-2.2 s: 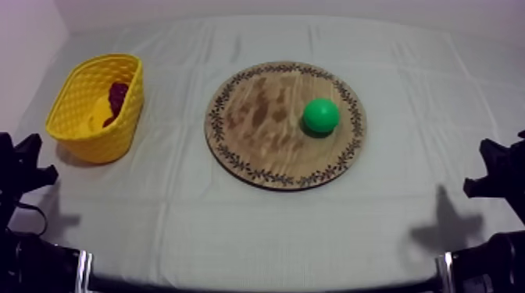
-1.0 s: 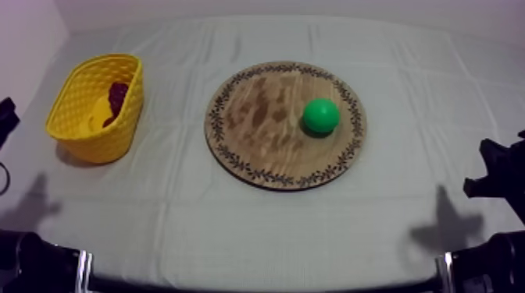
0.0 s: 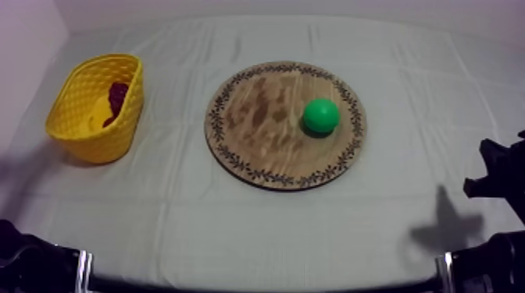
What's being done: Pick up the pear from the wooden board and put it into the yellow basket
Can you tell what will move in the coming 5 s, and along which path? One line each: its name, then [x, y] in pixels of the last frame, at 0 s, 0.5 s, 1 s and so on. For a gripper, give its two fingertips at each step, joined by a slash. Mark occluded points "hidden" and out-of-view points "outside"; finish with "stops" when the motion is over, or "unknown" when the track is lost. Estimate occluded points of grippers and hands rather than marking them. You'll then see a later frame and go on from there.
robot's left gripper: outside outside outside outside outside [266, 25]/[346, 23] [273, 69]/[346, 74] [284, 88]/[345, 93] [288, 94]/[343, 101] [292, 108]/[344, 117] [297, 110]/[341, 116]

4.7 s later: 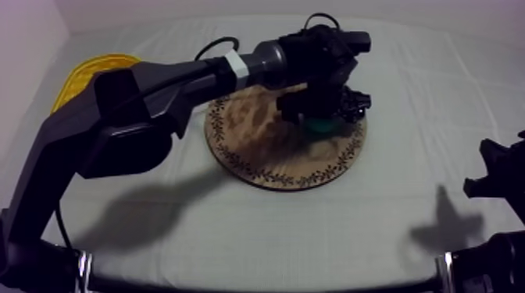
green round pear: [321, 115] [321, 116] [317, 116] [316, 116] [316, 116] [313, 115] [263, 82] [202, 42] [143, 19] [95, 64] [66, 104]
robot's left gripper: [294, 112]/[345, 120] [298, 108]/[334, 112] [294, 89]/[324, 91] [280, 92]/[333, 97] [287, 109]/[337, 117] [293, 111]/[329, 116] [280, 85]/[317, 87] [214, 42]/[254, 39] [125, 16]/[164, 9] [73, 51]/[108, 47] [61, 114]/[95, 114]

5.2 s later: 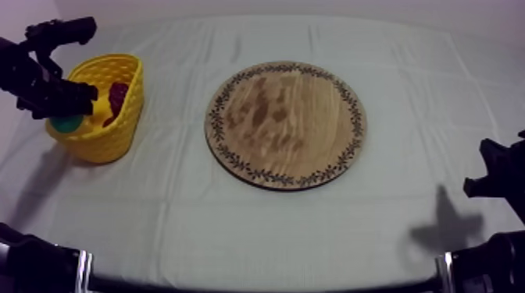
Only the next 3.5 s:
green round pear: [66, 115] [99, 115] stops
robot's left gripper: [61, 116]/[95, 116] [54, 101]/[102, 93] [46, 85]/[82, 73] [38, 101]/[48, 96] [35, 110]/[40, 105] [43, 123]/[43, 123] [42, 137]/[42, 137] [38, 137]/[38, 137]

